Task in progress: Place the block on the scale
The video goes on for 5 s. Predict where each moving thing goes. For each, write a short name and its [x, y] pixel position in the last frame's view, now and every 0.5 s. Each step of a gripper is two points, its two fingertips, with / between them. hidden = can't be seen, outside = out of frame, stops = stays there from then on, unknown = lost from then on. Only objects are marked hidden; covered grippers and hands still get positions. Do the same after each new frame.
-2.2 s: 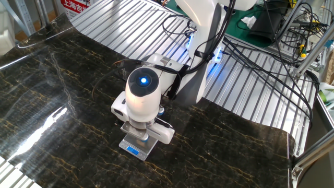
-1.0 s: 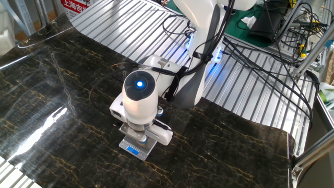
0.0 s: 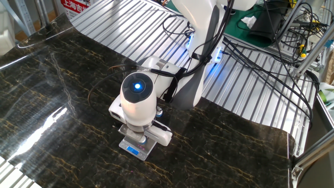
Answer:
gripper: [139, 135]/[145, 138] [139, 135]/[146, 138] [140, 135]/[146, 138] [140, 135]/[146, 138] [140, 135]/[146, 138] [140, 135]/[146, 138] [140, 135]/[146, 138] [140, 135]/[146, 138] [140, 135]/[146, 138] [133, 131]/[153, 142] [132, 129]/[153, 139]

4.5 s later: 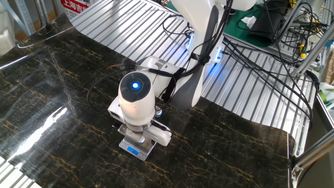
gripper: [133, 131]/[153, 142] [131, 129]/[152, 140] [132, 125]/[154, 134] [131, 118]/[155, 127] [131, 118]/[155, 127] [131, 118]/[155, 127] [142, 118]/[143, 118] [143, 109]/[143, 109] [144, 106]/[144, 106] [145, 100]/[145, 100] [148, 96]/[148, 96]

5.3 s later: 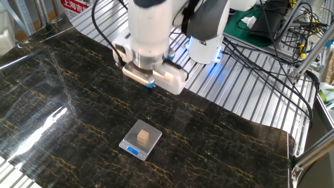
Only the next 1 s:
gripper: [148, 94]/[148, 94] [147, 88]/[147, 88] [145, 87]/[145, 87]

